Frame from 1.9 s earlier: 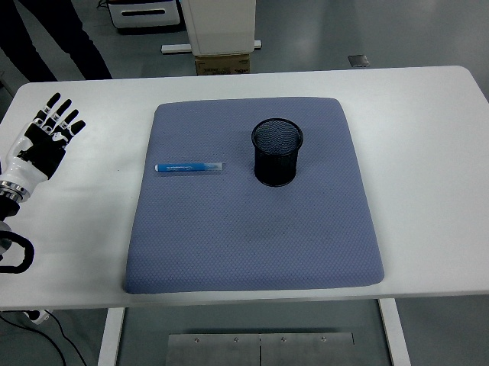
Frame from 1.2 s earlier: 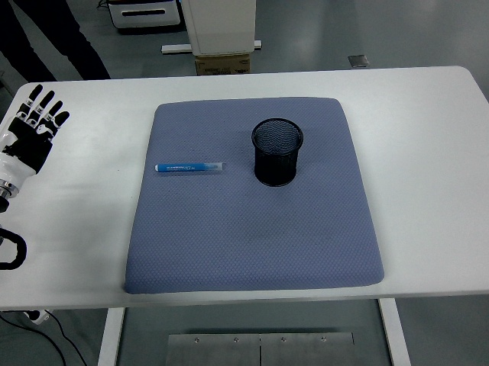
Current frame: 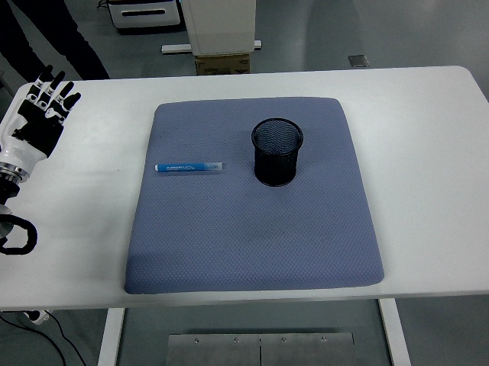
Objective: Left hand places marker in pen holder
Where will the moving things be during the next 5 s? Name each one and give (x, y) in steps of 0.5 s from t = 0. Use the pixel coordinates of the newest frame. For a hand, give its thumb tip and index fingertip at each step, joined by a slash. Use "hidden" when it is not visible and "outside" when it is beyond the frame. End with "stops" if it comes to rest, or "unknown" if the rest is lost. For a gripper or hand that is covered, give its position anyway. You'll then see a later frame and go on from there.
blue marker: (189, 167) (189, 167) (189, 167) (189, 167) (189, 167) (189, 167) (189, 167) (189, 167) (187, 172) (185, 176) (183, 179)
black and white robot hand: (79, 95)/(51, 67) (123, 64)/(105, 18) (155, 88)/(147, 29) (170, 132)/(181, 70) (171, 171)/(205, 118) (169, 186)/(211, 141) (175, 191)/(218, 147) (172, 194)/(214, 160) (181, 190)/(210, 171) (185, 188)/(205, 179) (183, 188)/(200, 183)

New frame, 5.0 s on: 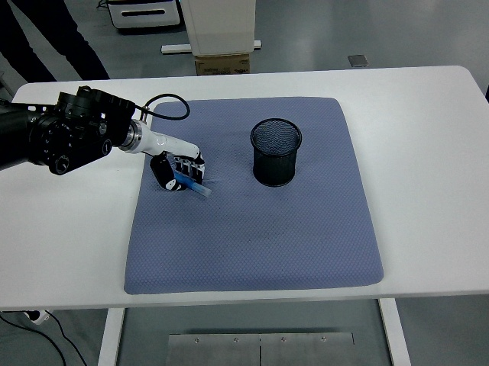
blue marker: (183, 179) (181, 177) (180, 175) (181, 176) (182, 177) (183, 178) (186, 176) (186, 175) (185, 176) (184, 176) (190, 165)
black and white robot hand: (183, 188)/(200, 183) (183, 188)/(198, 183) (184, 185)/(198, 181) (184, 186)/(198, 181) (185, 186)/(200, 181) (185, 187)/(200, 183) (187, 183)/(202, 180) (189, 180)/(202, 179) (186, 182)/(201, 181) (186, 182)/(200, 182) (192, 172)/(206, 171)

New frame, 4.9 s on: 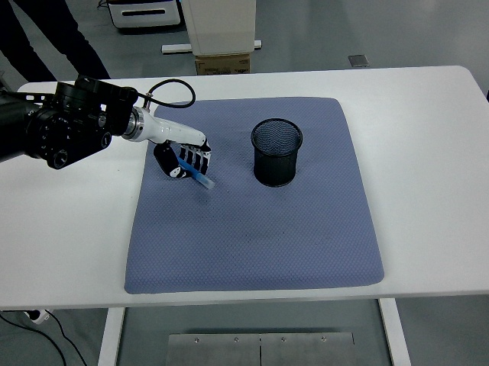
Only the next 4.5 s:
blue marker: (188, 168) (199, 154) (214, 139) (243, 125) (291, 117) (307, 118) (302, 123) (284, 143) (280, 147) (280, 147)
black and white robot hand: (189, 175)/(204, 174) (201, 161)/(215, 159) (215, 146)/(230, 143) (247, 132)/(261, 127) (296, 121)/(310, 114) (311, 120)/(323, 108) (304, 124)/(315, 110) (279, 123)/(288, 64) (231, 73)/(218, 11) (143, 69)/(111, 28)

